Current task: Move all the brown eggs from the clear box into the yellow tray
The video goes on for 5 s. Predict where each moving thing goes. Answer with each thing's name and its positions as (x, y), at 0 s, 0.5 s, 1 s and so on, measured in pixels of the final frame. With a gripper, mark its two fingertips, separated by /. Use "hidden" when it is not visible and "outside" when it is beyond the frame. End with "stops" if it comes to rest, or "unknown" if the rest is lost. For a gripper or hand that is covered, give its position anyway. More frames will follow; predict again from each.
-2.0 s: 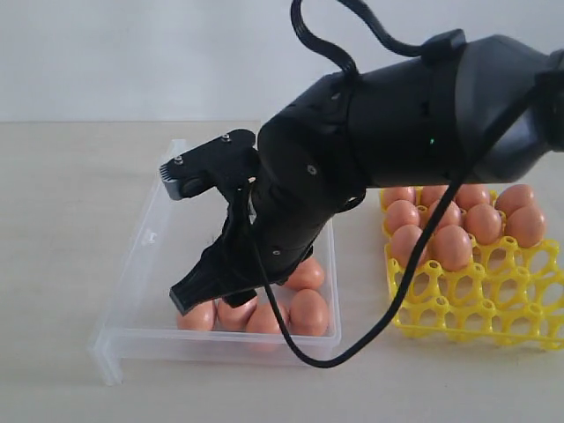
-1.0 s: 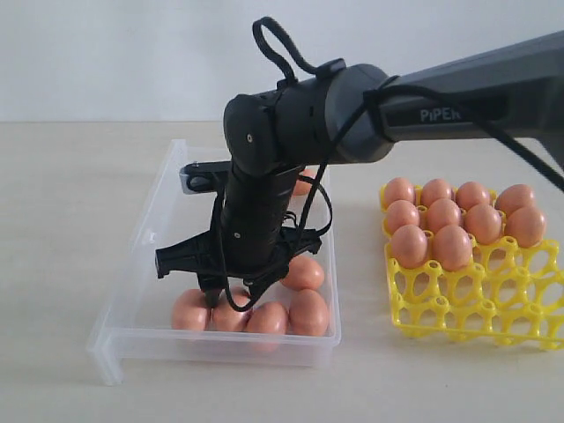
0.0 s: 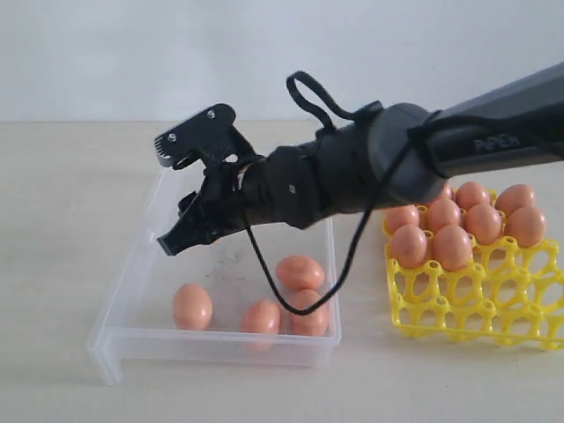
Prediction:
brown egg: (211, 226) (332, 191) (453, 162) (514, 209) (509, 240) (502, 245) (499, 243) (503, 243) (495, 249) stops
brown egg: (192, 308) (222, 298) (250, 289) (264, 276) (273, 271) stops
brown egg: (300, 272) (300, 272) (300, 272) (303, 268) (308, 263) stops
robot's right gripper: (186, 220)/(214, 199) (219, 175)/(251, 143) (431, 160)/(472, 151) (503, 184)/(544, 184) (488, 248)/(525, 254) (485, 232)/(523, 235) (477, 236)/(515, 233) (482, 236)/(520, 236) (469, 219)/(542, 222) (402, 168)/(466, 140) (303, 186)/(306, 184)

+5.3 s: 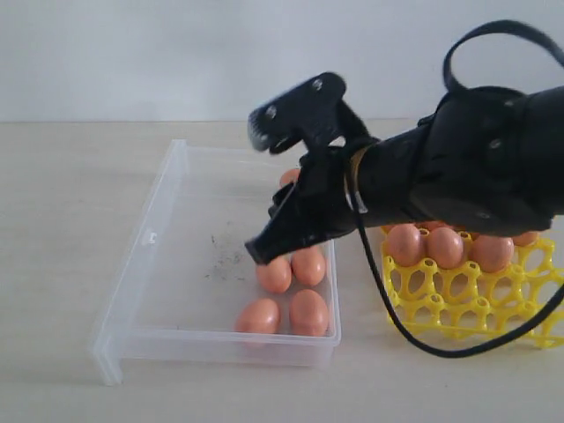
brown egg: (273, 271) (273, 271) (273, 271) (273, 271) (273, 271) (293, 277) (274, 237) hidden (297, 193) (397, 203) (521, 236)
brown egg: (299, 182) hidden hidden hidden hidden hidden hidden hidden hidden (310, 181) (310, 181)
brown egg: (308, 263) (308, 263) (308, 263) (308, 263) (308, 263) (325, 264) stops
brown egg: (258, 320) (258, 320) (258, 320) (258, 320) (258, 320) (280, 322) stops
brown egg: (309, 314) (309, 314) (309, 314) (309, 314) (309, 314) (328, 314) stops
clear plastic box: (226, 260) (226, 260) (226, 260) (226, 260) (226, 260) (246, 262) stops
robot's right gripper: (276, 219)/(297, 201) (258, 215)/(285, 194) (253, 266)/(287, 246) (263, 260)/(295, 239) (249, 272)/(293, 248) (269, 278)/(296, 263) (237, 233)/(261, 216) (244, 178)/(272, 163) (272, 197)/(299, 183) (377, 190)/(407, 179) (508, 217)/(545, 215)

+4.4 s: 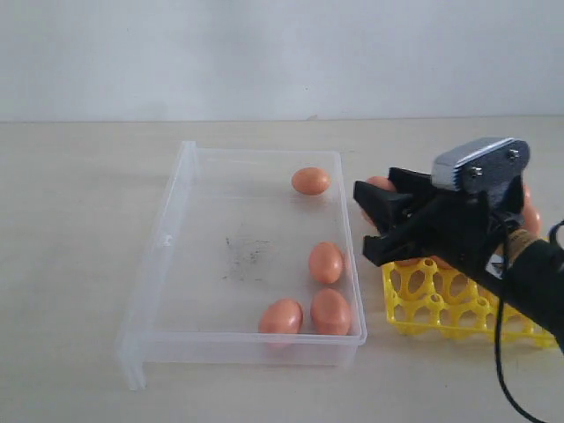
brown egg: (380, 198) (505, 231) (557, 243) (555, 238) (549, 244) (545, 252) hidden (535, 256) stops
robot's right gripper: (359, 189)/(389, 177) (491, 212)/(527, 208) (551, 218)/outside (536, 218)/outside (522, 230)/(557, 235) (525, 231)/(561, 237) (519, 233)/(559, 241) (525, 144)/outside (331, 163)/(331, 163) (300, 128)/(317, 107) (304, 171)/(303, 147)

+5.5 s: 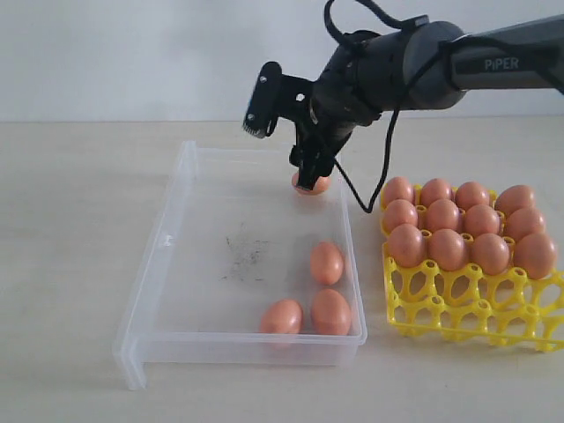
brown egg: (310, 181) (310, 181) hidden (310, 185) (277, 164) (280, 123) (394, 174) (422, 253) (421, 251) (415, 264) (412, 266)
brown egg: (326, 263) (326, 263) (326, 263) (326, 263) (326, 247) stops
brown egg: (281, 321) (281, 321) (281, 321) (281, 321) (293, 305) stops
brown egg: (330, 313) (330, 313) (330, 313) (330, 313) (337, 292) stops
robot's right gripper: (310, 160)/(324, 118) (312, 197)/(320, 156) (299, 203)/(308, 166) (296, 192)/(309, 171) (261, 163)/(281, 147) (260, 110)/(287, 101) (380, 183)/(412, 174) (408, 264)/(440, 253) (408, 257)/(441, 249) (399, 267)/(431, 260) (397, 268)/(428, 260)

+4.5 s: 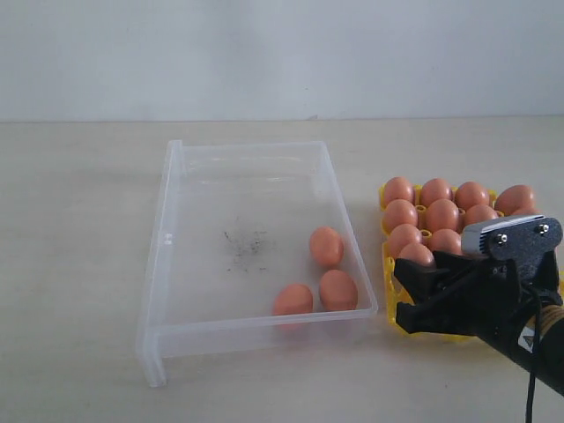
brown egg: (415, 264) (412, 266) (412, 264) (411, 272) (414, 275) (414, 282) stops
brown egg: (326, 247) (326, 247) (326, 247) (326, 247) (326, 247) (326, 247) (326, 247) (326, 247) (314, 238) (302, 229) hidden
brown egg: (293, 305) (293, 305) (293, 305) (293, 305) (293, 305) (293, 305) (293, 305) (293, 305) (300, 305) (306, 306) (313, 307)
brown egg: (337, 292) (337, 292) (337, 292) (337, 292) (337, 292) (337, 292) (337, 292) (337, 292) (342, 291) (347, 290) (350, 290)
clear plastic box: (252, 256) (252, 256) (252, 256) (252, 256) (252, 256) (252, 256) (252, 256) (252, 256) (256, 256) (261, 256) (264, 256)
robot's right gripper: (399, 267)/(431, 260) (397, 268)/(428, 260) (396, 266)/(428, 259) (394, 274)/(425, 269) (395, 274)/(430, 271) (404, 202)/(453, 203) (307, 216)/(320, 208) (289, 237)/(337, 222) (293, 247)/(339, 232) (310, 249)/(340, 238) (274, 188)/(302, 175)

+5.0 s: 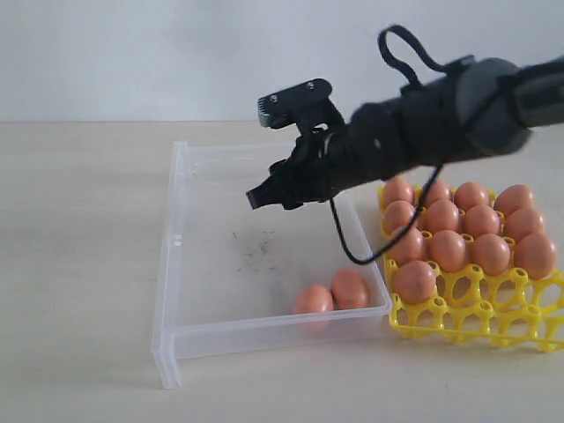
brown egg: hidden (370, 166) (465, 238) (474, 277) (455, 281) (471, 272) (473, 270) (459, 277) (457, 281) stops
robot's right gripper: (274, 188)/(302, 175) (357, 196)/(392, 180) (452, 241)/(493, 230) (450, 277)/(489, 275) (432, 281)/(471, 282) (451, 282)/(491, 282) (448, 285)/(487, 283) (429, 277)/(490, 278) (439, 183)/(501, 183) (345, 228)/(375, 219) (326, 264)/(365, 244)

